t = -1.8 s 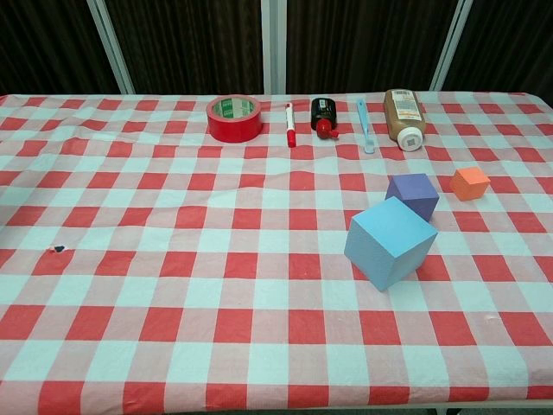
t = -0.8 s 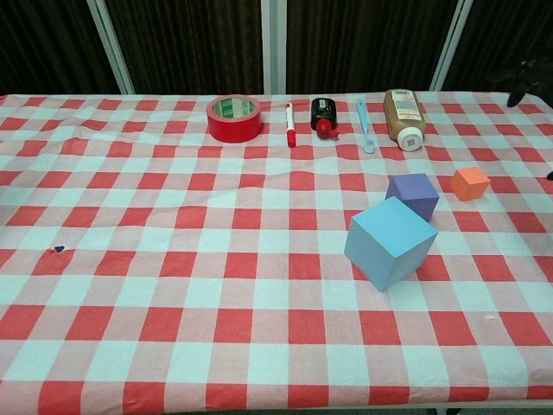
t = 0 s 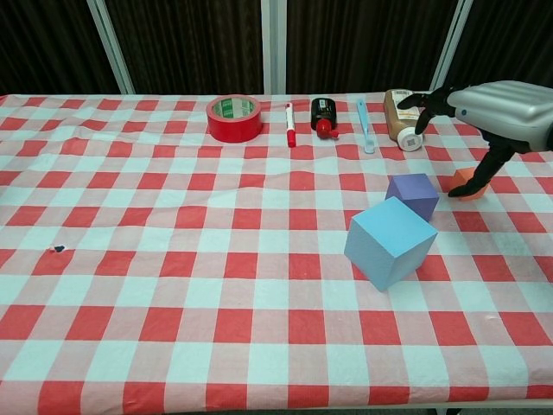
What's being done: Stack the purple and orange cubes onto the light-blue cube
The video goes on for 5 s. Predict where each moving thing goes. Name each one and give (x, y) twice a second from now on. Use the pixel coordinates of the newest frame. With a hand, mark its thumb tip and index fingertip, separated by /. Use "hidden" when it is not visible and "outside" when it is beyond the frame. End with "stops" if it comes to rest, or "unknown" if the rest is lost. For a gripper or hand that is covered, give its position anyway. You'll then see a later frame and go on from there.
purple cube: (412, 198) (412, 198) (408, 195) (429, 148) (434, 171) (435, 197) (420, 204) (409, 202) (406, 205) stops
right robot hand: (449, 195)/(418, 132) (429, 207)/(405, 156) (412, 206)/(405, 175) (434, 158)/(426, 126) (446, 183)/(424, 149) (454, 210)/(419, 173) (437, 218)/(404, 179) (425, 217)/(395, 177) (421, 219)/(393, 179) (425, 225)/(387, 180) (430, 222)/(374, 167)

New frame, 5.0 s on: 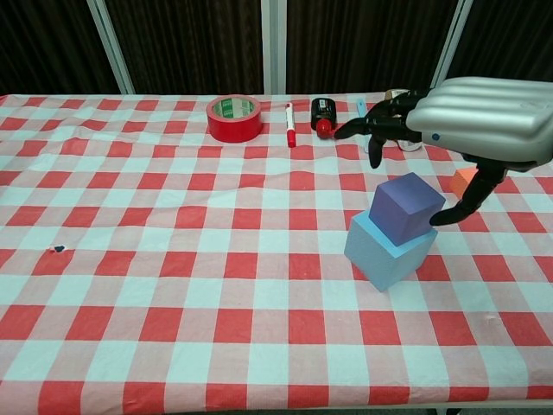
orange cube: (469, 183) (469, 183) (469, 183) (469, 183) (469, 183) (469, 183) (471, 184) (467, 167) (459, 108) (447, 151) (432, 172)
right robot hand: (430, 222)/(374, 167) (513, 133)/(467, 73) (510, 122)/(477, 81) (489, 156)/(470, 124) (497, 180)/(476, 150) (486, 192)/(470, 165) (480, 193)/(471, 170) (473, 175)/(467, 152) (468, 117)/(459, 89) (460, 160)/(442, 130) (447, 182)/(426, 152)

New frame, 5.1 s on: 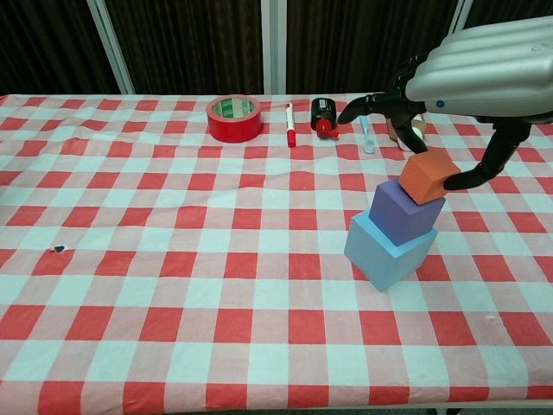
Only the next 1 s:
right robot hand: (444, 185)/(423, 156) (442, 189)/(415, 158) (468, 154)/(403, 96)

